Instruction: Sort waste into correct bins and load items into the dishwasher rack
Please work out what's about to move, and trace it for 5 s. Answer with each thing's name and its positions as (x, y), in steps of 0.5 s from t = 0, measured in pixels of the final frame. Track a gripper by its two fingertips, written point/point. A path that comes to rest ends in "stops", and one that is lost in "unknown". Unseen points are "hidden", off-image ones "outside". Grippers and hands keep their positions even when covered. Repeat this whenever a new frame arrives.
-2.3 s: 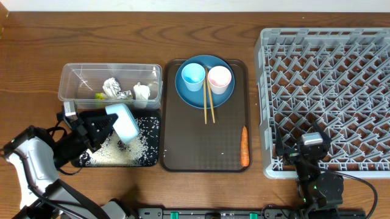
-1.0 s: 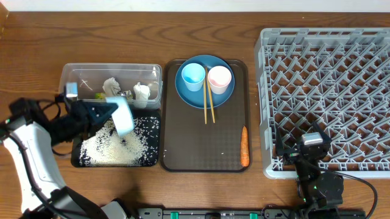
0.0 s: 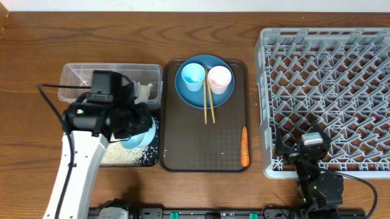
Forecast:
light blue bowl: (138, 131) (149, 135) (158, 137) (177, 145) (187, 149) stops
left gripper: (139, 118)/(137, 122) (154, 122)/(151, 126) (165, 126)/(161, 129) (188, 135)/(185, 138) (200, 140)/(196, 143) (200, 140)/(195, 142) (201, 137)/(193, 141) (202, 135)/(191, 140) (192, 108)/(181, 113) (190, 91)/(179, 96) (194, 91)/(183, 95)

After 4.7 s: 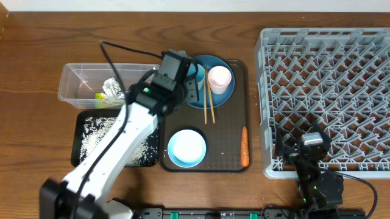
orange carrot: (244, 147) (244, 147) (244, 147) (244, 147) (244, 147) (244, 147) (244, 147) (244, 146) (241, 145) (238, 144) (224, 122)
left gripper: (192, 87)/(181, 92) (195, 93)/(184, 96) (207, 105)/(194, 107) (230, 127)/(217, 126) (253, 148)/(239, 145) (255, 148)/(240, 147) (253, 148)/(238, 147) (250, 148)/(239, 147) (245, 147)/(237, 146) (242, 145)/(234, 144) (228, 123)/(219, 123)

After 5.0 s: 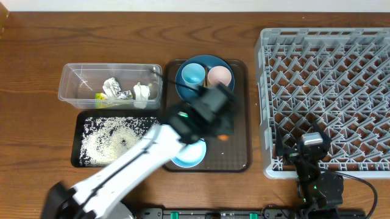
orange carrot: (224, 122) (148, 113) (113, 118) (112, 130) (115, 133) (119, 135) stops
left gripper: (228, 123)/(219, 123) (151, 111)/(145, 115) (115, 114)/(109, 120) (115, 127)/(109, 132) (118, 127)/(108, 136) (121, 119)/(110, 128) (123, 112)/(110, 111) (124, 108)/(110, 99) stops

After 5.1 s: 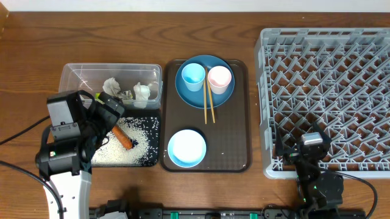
right gripper: (278, 129)/(315, 122) (278, 129)/(316, 122) (280, 130)/(314, 122) (270, 132)/(282, 125) (244, 139)/(249, 131) (216, 146)/(223, 137) (199, 146)/(209, 140) (195, 146)/(206, 141) (195, 146)/(203, 141) stops

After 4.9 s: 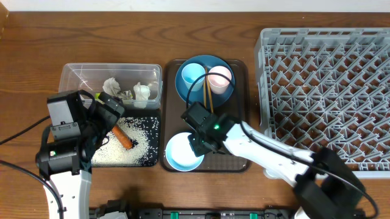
light blue bowl: (185, 151) (193, 136) (243, 86) (292, 55) (333, 43) (343, 45) (334, 50) (324, 63) stops
right gripper: (195, 147)/(199, 144) (208, 134)/(212, 132) (256, 90)/(260, 87) (301, 61)/(305, 57) (339, 47)/(341, 43) (347, 41)/(350, 38) (330, 44)/(334, 38) (306, 53)/(313, 37) (294, 53)/(300, 36) (285, 60)/(287, 46) (270, 97)/(272, 85)

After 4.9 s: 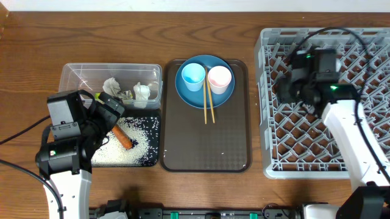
light blue cup: (193, 77) (193, 77) (193, 77) (193, 77) (193, 77) (193, 77) (193, 77) (193, 77) (195, 76) (188, 70) (200, 77)
left gripper: (124, 108)/(110, 99) (124, 108)/(110, 99) (122, 105)/(108, 96) (148, 99)/(136, 92) (169, 81)/(157, 81) (185, 71)/(174, 75) (189, 74)/(178, 76) (189, 74)/(180, 77) (188, 75)/(184, 76) (181, 69)/(177, 70) (190, 76)/(187, 78)
right gripper: (276, 94)/(277, 82) (247, 107)/(251, 97) (246, 106)/(251, 95) (247, 108)/(252, 97) (255, 111)/(260, 100) (261, 114)/(265, 103) (261, 116)/(266, 104) (261, 117)/(266, 105) (261, 117)/(266, 105) (261, 117)/(266, 106) (258, 116)/(263, 100)

